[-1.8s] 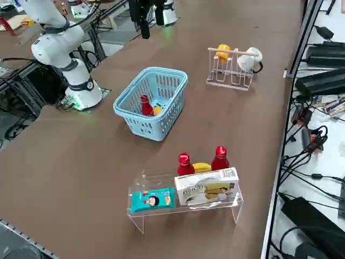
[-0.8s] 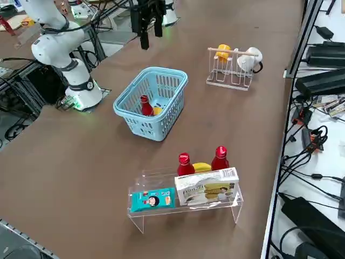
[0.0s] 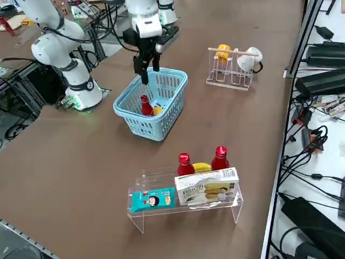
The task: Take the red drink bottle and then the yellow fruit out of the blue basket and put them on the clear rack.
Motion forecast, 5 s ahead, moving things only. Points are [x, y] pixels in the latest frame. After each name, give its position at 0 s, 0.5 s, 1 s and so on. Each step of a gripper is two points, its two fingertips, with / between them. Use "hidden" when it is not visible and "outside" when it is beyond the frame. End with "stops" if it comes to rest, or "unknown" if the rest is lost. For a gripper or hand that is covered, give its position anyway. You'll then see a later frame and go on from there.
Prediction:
red drink bottle: [148, 111] [148, 111] [148, 111] [148, 109] [148, 101] [149, 92] [147, 100] [142, 124] [137, 148] [136, 161] [139, 164]
gripper: [145, 83]/[157, 71] [140, 100]/[151, 87] [140, 107]/[150, 96] [142, 108]/[149, 99] [144, 106]/[148, 101] [144, 87]/[149, 82] [141, 77]/[148, 71] [131, 112]/[136, 104] [122, 143]/[127, 133] [127, 151]/[132, 141] [130, 155]/[134, 145]

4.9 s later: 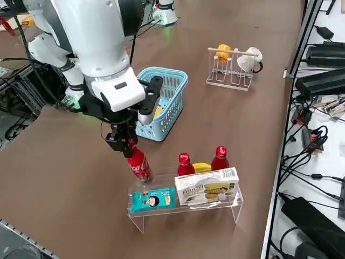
red drink bottle: [139, 163] [140, 166] [141, 168] [142, 171] stops
gripper: [130, 154]/[134, 143] [132, 158]/[135, 148] [134, 161]/[137, 151] [134, 163]/[138, 153] [135, 164]/[138, 154] [133, 169]/[140, 151] [132, 166]/[141, 140] [138, 113]/[150, 92] [146, 82]/[158, 66] [142, 81]/[153, 67] [149, 88]/[159, 74]

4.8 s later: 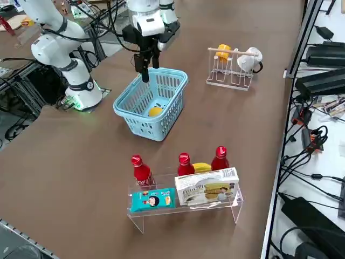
gripper: [146, 82]/[156, 68] [150, 94]/[159, 81] [151, 103]/[159, 90] [150, 109]/[157, 96] [152, 112]/[159, 100] [152, 114]/[159, 101] [153, 114]/[160, 102] [154, 116]/[160, 104] [155, 118]/[161, 106] stops

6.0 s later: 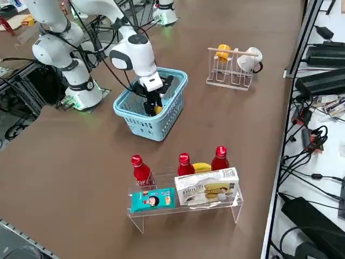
yellow lemon: [155, 111] [156, 103] [156, 94] [154, 79] [152, 98] [149, 118] [153, 141] [156, 151] [157, 159] [159, 166] [159, 168]
gripper: [154, 119]/[160, 108] [153, 112]/[160, 101] [152, 100]/[159, 89] [150, 85]/[158, 74] [146, 98]/[156, 86] [146, 123]/[153, 112] [153, 148]/[156, 135] [156, 161]/[156, 148] [159, 170]/[158, 157] [161, 174]/[159, 161] [161, 174]/[159, 161]

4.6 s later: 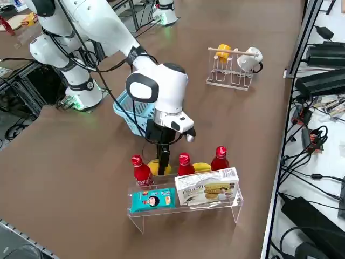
yellow lemon: [160, 167] [159, 168] [159, 169] [159, 172] [159, 174] stops
gripper: [161, 174]/[159, 161] [161, 174]/[159, 161] [160, 175]/[158, 162] [160, 176]/[158, 161] [160, 176]/[158, 161] [162, 174]/[160, 159] [164, 153]/[165, 138] [161, 123]/[167, 107] [151, 88]/[161, 73] [146, 63]/[159, 48] [153, 45]/[165, 31]

